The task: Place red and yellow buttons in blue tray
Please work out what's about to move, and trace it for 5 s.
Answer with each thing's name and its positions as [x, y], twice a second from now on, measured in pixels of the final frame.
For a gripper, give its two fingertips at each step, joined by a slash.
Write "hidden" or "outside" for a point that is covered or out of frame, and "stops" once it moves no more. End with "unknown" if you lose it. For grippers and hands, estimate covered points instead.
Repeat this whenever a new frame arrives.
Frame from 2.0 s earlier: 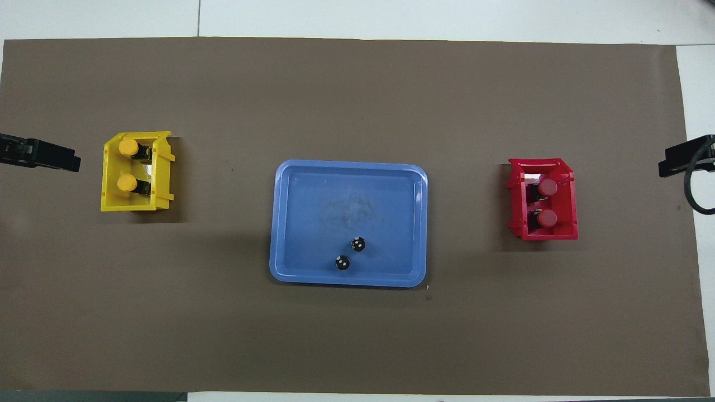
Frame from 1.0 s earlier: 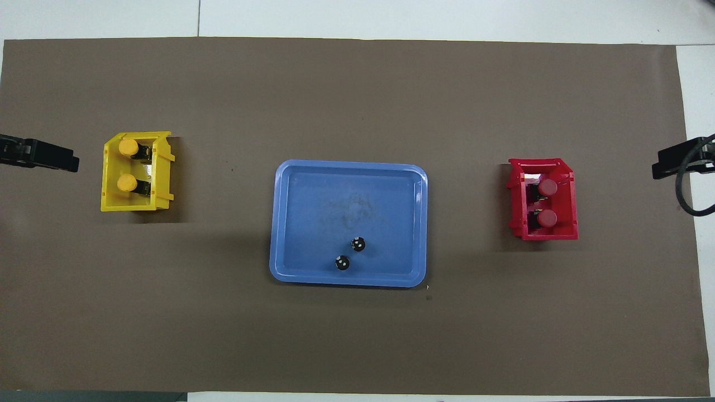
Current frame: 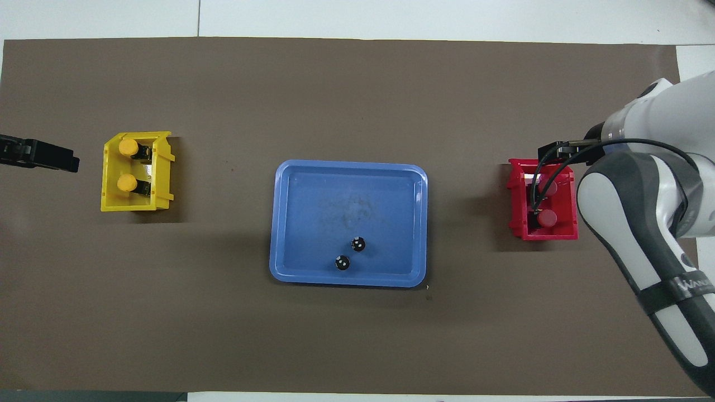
red button: [544, 189] [544, 189] [544, 189] [544, 189] [544, 189] hidden hidden hidden [359, 193] stops
yellow button: [134, 148] [134, 148] [134, 148] [134, 148] [134, 148] [134, 148] [134, 148] [134, 148] [134, 148] [128, 138] [204, 144]
robot's left gripper: [70, 163]/[10, 158] [71, 164]/[11, 158] [70, 164]/[10, 158] [69, 164]/[9, 158] [65, 164]/[5, 159] [107, 147]/[65, 144] [135, 133]/[101, 134] [134, 136]/[100, 137] [140, 141]/[107, 141] [135, 139]/[116, 140] [179, 116]/[157, 118]
robot's right gripper: [586, 160]/[543, 161] [569, 181]/[537, 181] [563, 187]/[534, 187] [559, 190]/[537, 190] [562, 187]/[544, 187] [549, 152]/[527, 153] [397, 175]/[378, 173] [371, 194]/[353, 192] [385, 181]/[351, 175] [546, 168]/[498, 165] [576, 202]/[539, 205]

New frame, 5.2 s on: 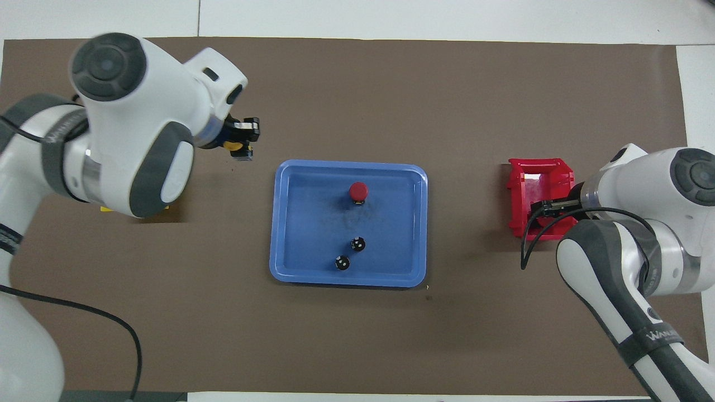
red button: [544, 219] [544, 219] [544, 219] hidden hidden hidden hidden hidden hidden [403, 198] [403, 198]
yellow button: [237, 147] [313, 187] [323, 193] stops
robot's left gripper: [242, 138]/[221, 139] [317, 178]/[298, 179] [333, 187]/[316, 189] [332, 189]/[314, 191] [325, 183]/[285, 185] [201, 157]/[152, 154] [88, 172]/[30, 159] [88, 158]/[34, 147] [127, 152]/[90, 146] [138, 170]/[108, 166] [132, 182]/[103, 179]
robot's right gripper: [572, 209]/[538, 212] [563, 213]/[534, 216] [553, 216]/[536, 217] [573, 195]/[553, 198] [501, 170]/[480, 171] [425, 183]/[406, 181] [406, 192]/[388, 191] [411, 194]/[394, 195] [444, 170]/[400, 167] [557, 132]/[500, 123] [689, 162]/[619, 158]

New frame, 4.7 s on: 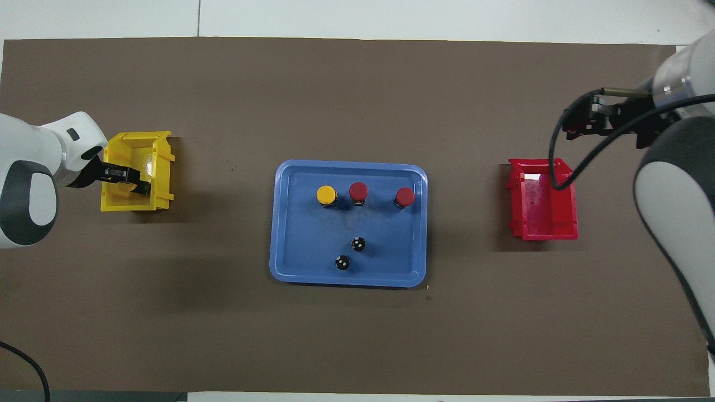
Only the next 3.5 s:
yellow button: [133, 184] [133, 184] [133, 184] [128, 171] [209, 178] [287, 192] stops
robot's left gripper: [133, 177]/[104, 173] [134, 181]/[104, 178] [138, 182]/[109, 179] [126, 170]/[107, 168] [224, 157]/[204, 158] [294, 184]/[276, 185] [299, 187]/[275, 188] [274, 176]/[232, 178]
robot's right gripper: [636, 140]/[571, 133] [692, 169]/[623, 167] [688, 177]/[620, 177] [684, 180]/[617, 179] [698, 173]/[632, 173] stops

